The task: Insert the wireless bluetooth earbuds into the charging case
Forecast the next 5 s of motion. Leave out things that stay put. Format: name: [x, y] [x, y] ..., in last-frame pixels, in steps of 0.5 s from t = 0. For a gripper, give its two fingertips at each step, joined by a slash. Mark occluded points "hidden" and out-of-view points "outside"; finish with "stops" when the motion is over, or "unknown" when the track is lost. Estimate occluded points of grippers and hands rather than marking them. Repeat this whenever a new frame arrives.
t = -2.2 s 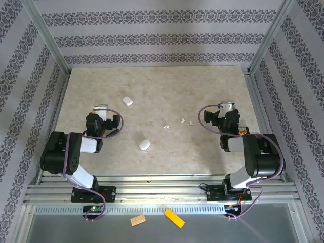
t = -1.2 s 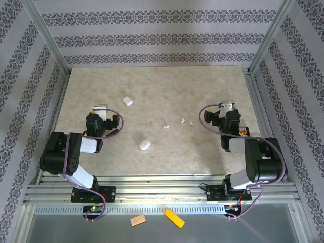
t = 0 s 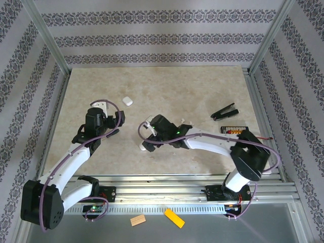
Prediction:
white oval charging case: [145, 145] hidden hidden hidden [174, 144] [174, 143] [174, 142] [174, 139] [175, 129] [175, 126] [174, 124]
robot's left gripper: [102, 114]/[120, 112] [101, 117]/[119, 115] [100, 118]/[118, 116] [107, 117]/[124, 117] [138, 121]/[150, 132] [157, 133]/[164, 147] [170, 134]/[174, 146] [171, 138]/[173, 144] [171, 126]/[173, 132] [171, 123]/[173, 129] [171, 122]/[174, 129]
robot's right gripper: [147, 142]/[159, 129] [136, 147]/[148, 137] [139, 149]/[148, 141] [151, 143]/[160, 138] [169, 143]/[179, 140] [175, 133]/[190, 132] [191, 133]/[205, 137] [189, 132]/[203, 136] [180, 119]/[185, 127] [176, 120]/[177, 126] [177, 122]/[177, 124]

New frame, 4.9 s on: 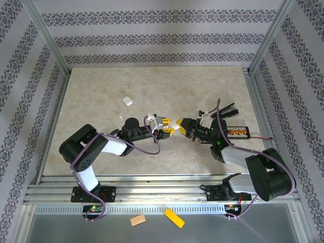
white oval charging case: [174, 125] [174, 123] [170, 118] [169, 117] [168, 117] [166, 117] [166, 119] [166, 125] stops
robot's left gripper: [171, 123]/[173, 128] [169, 116]/[174, 128] [169, 115]/[174, 126] [169, 115]/[172, 123] [169, 116]/[172, 121] [169, 117]/[171, 122] [166, 122]/[167, 127] [167, 125]/[167, 131] stops
robot's right gripper: [177, 122]/[177, 125] [176, 120]/[176, 122] [173, 115]/[173, 117] [173, 115]/[173, 117] [173, 114]/[172, 117] [177, 110]/[176, 116] [176, 116]/[185, 111] [170, 131]/[176, 113] [167, 129]/[173, 111] [167, 126]/[174, 109] [169, 119]/[178, 102]

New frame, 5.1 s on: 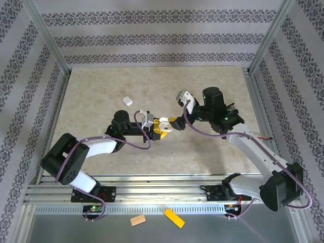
robot's left gripper: [166, 126]/[167, 131] [163, 126]/[164, 131] [162, 125]/[163, 131] [162, 124]/[163, 130] [161, 124]/[162, 130] [161, 124]/[162, 130] [161, 125]/[162, 131] [161, 125]/[162, 131] [160, 127]/[162, 132] stops
robot's right gripper: [169, 119]/[177, 103] [174, 119]/[183, 102] [188, 105]/[199, 107] [185, 108]/[192, 111] [179, 114]/[186, 116] [178, 117]/[184, 119] [178, 118]/[183, 120] [179, 119]/[181, 120] [182, 121]/[184, 121] [186, 123]/[187, 124] [187, 124]/[189, 124]

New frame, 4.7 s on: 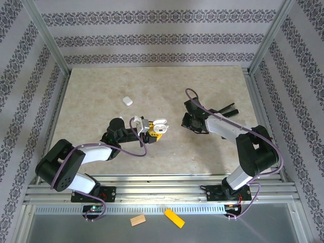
white oval charging case: [160, 127] [162, 125] [162, 123] [161, 122] hidden hidden [160, 117] [160, 118] [159, 119] [158, 119] [154, 119]
robot's left gripper: [160, 127]/[161, 133] [161, 126]/[163, 131] [162, 122]/[164, 127] [162, 122]/[164, 127] [161, 122]/[164, 126] [161, 121]/[164, 125] [160, 119]/[163, 123] [158, 121]/[161, 125] stops
robot's right gripper: [187, 124]/[188, 124] [182, 122]/[184, 123] [166, 118]/[168, 119] [161, 118]/[163, 118] [160, 119]/[161, 120] [159, 120]/[161, 120] [161, 120]/[167, 121] [186, 117]/[194, 119] [191, 123]/[198, 126] [186, 119]/[192, 122] [185, 123]/[191, 125]

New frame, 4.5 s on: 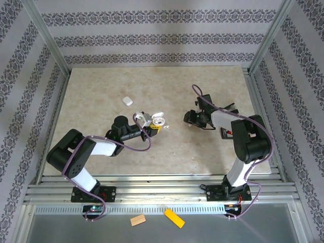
white oval charging case: [158, 119] [154, 119] [150, 119] [146, 118] [146, 119] [146, 119] [146, 119] [146, 120] [148, 122] [150, 124] [151, 126]
white earbud: [156, 121] [152, 121] [148, 121] [144, 121] [143, 122] [143, 122] [143, 122] [144, 123] [145, 125] [147, 126] [148, 127]
white earbud: [190, 125] hidden hidden hidden hidden hidden hidden hidden hidden hidden [155, 126]
robot's left gripper: [157, 121]/[160, 125] [157, 122]/[160, 126] [150, 121]/[153, 126] [145, 120]/[148, 124] [144, 121]/[148, 125] [144, 121]/[148, 125] [144, 121]/[148, 125] [145, 122]/[148, 126] [146, 123]/[149, 128] [150, 126]/[152, 131] [151, 126]/[153, 131]
robot's right gripper: [186, 119]/[192, 122] [185, 123]/[190, 125] [185, 120]/[192, 118] [188, 122]/[192, 117] [187, 126]/[190, 123] [188, 125]/[190, 122] [188, 125]/[190, 123] [185, 123]/[186, 121] [172, 123]/[175, 121] [158, 125]/[160, 123] [155, 125]/[157, 124]

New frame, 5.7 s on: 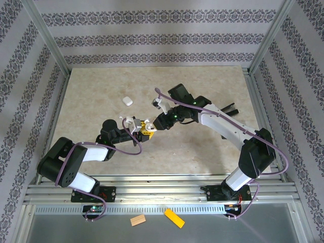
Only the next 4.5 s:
white oval charging case: [150, 126] [150, 125] [151, 125] [151, 126] [151, 124] [150, 121] [149, 117] [160, 110] [167, 104] [167, 102]
robot's left gripper: [151, 126]/[153, 131] [151, 125]/[153, 131] [151, 126]/[153, 131] [151, 126]/[153, 131] [151, 123]/[153, 128] [150, 117]/[153, 123] [150, 115]/[153, 120] [141, 110]/[152, 126] [136, 114]/[148, 127] [127, 103]/[143, 111]
robot's right gripper: [154, 126]/[156, 124] [152, 126]/[157, 122] [151, 116]/[159, 113] [150, 116]/[159, 113] [153, 116]/[160, 117] [152, 115]/[155, 119] [151, 116]/[152, 118] [163, 111]/[165, 113] [166, 100]/[168, 102] [167, 101]/[174, 104]

